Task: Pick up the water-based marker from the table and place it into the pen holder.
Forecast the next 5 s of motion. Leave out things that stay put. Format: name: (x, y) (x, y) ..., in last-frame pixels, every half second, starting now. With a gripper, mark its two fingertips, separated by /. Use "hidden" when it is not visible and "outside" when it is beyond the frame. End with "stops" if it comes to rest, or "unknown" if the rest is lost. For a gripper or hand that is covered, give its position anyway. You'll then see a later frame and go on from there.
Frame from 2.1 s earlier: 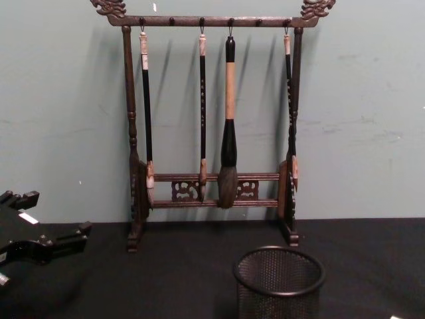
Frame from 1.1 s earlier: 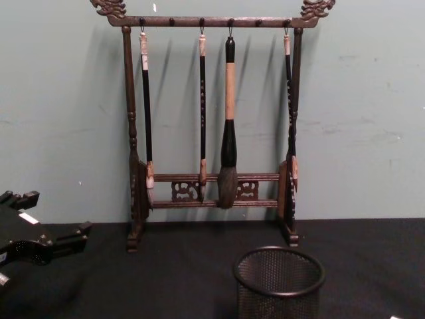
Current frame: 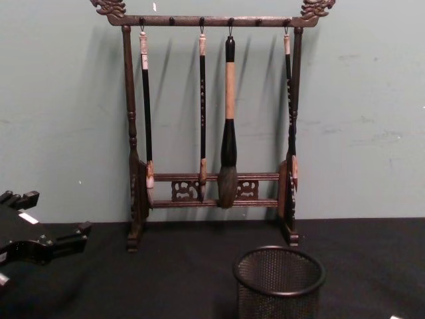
white marker with gold band: hidden hidden hidden hidden hidden hidden hidden (424, 304) (415, 218) (361, 170) (299, 181)
right gripper: outside outside outside outside outside outside outside (424, 297)/(424, 288) (397, 207)/(406, 197) (339, 156)/(348, 146) (278, 165)/(288, 156)

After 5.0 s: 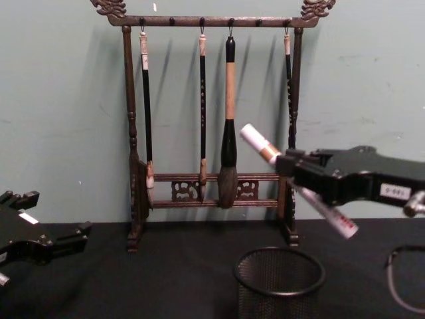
white marker with gold band: (299, 181) (272, 197) (261, 210) (253, 222) (254, 234) (257, 240) (263, 275) stops
right gripper: (278, 165)/(288, 156) (252, 181)/(262, 173) (241, 195)/(250, 187) (233, 208)/(243, 199) (234, 219)/(242, 212) (236, 225)/(246, 217) (227, 231)/(250, 213) (240, 216)/(271, 195) (278, 213)/(314, 188) (346, 237)/(378, 210) (384, 272)/(408, 245)

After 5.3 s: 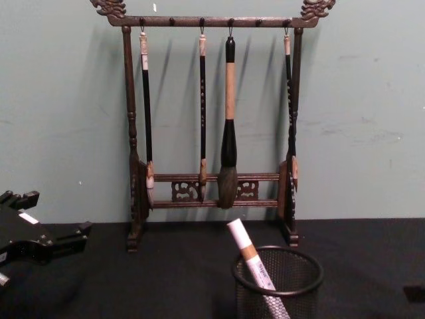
gray marker with black cap: hidden hidden hidden hidden hidden hidden hidden hidden hidden (406, 296) (372, 258)
right gripper: (406, 293)/(424, 266) outside outside outside outside outside outside outside outside (381, 280)/(388, 267) (346, 238)/(356, 226)

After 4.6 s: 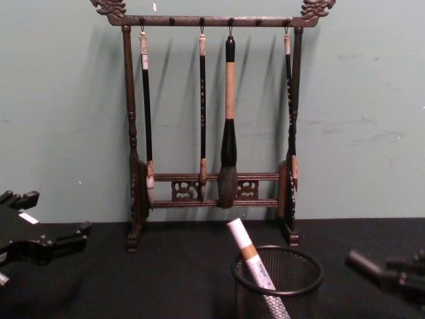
white marker with gold band: (263, 275) (263, 275) (263, 275) (263, 275) (263, 275) (263, 277) (263, 278) (258, 280) stops
gray marker with black cap: (406, 296) (364, 249) (321, 201) (279, 198) (262, 214) (254, 226) (258, 232) (268, 274) (266, 280) stops
right gripper: (381, 280)/(388, 267) (338, 228)/(348, 216) (295, 175)/(308, 164) (252, 174)/(265, 163) (237, 191)/(249, 181) (231, 203)/(241, 193) (235, 209)/(246, 199) (231, 213)/(249, 199) (222, 219)/(256, 194) (250, 186)/(289, 161) (341, 186)/(386, 166)

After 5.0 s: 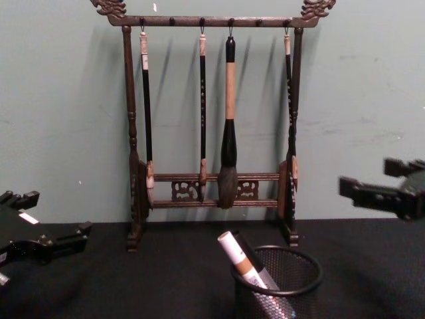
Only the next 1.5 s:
right gripper: (341, 186)/(386, 166) (354, 211)/(400, 191) (367, 236)/(415, 215) (375, 251)/(424, 230)

